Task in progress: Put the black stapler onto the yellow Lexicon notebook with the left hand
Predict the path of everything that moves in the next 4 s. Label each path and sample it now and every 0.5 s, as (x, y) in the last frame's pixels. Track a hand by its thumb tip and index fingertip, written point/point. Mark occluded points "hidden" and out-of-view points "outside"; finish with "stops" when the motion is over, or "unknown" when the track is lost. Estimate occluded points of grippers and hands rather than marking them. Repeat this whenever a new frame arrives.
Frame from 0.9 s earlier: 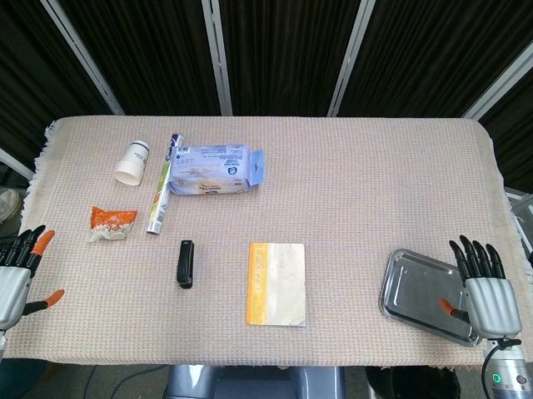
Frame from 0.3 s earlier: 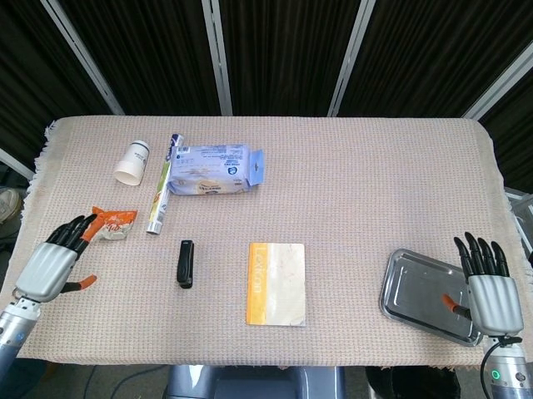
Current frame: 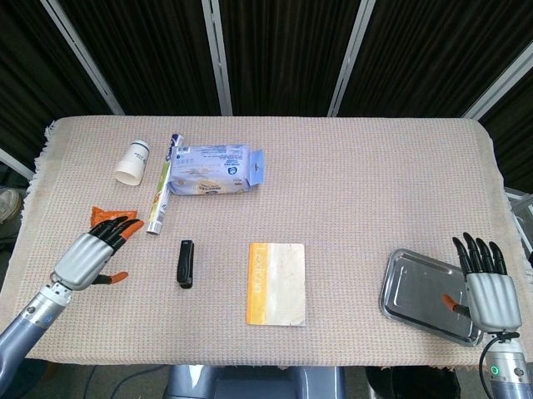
black stapler: (186, 264) (186, 264) (190, 264) (192, 263) (200, 259) (254, 272) (282, 285) (282, 289) (280, 290)
left robot hand: (127, 273)/(143, 222) (171, 274)/(196, 233) (190, 282)/(220, 245) (188, 285)/(198, 271) (198, 281)/(205, 268) (254, 293)/(261, 280) (286, 303)/(291, 291) (288, 303)/(301, 288) (284, 299)/(322, 263)
right robot hand: (443, 295)/(454, 238) (451, 293)/(465, 234) (454, 289)/(468, 232) (455, 289)/(471, 231) (451, 289)/(464, 232) (452, 292)/(464, 234) (466, 292)/(485, 234) stops

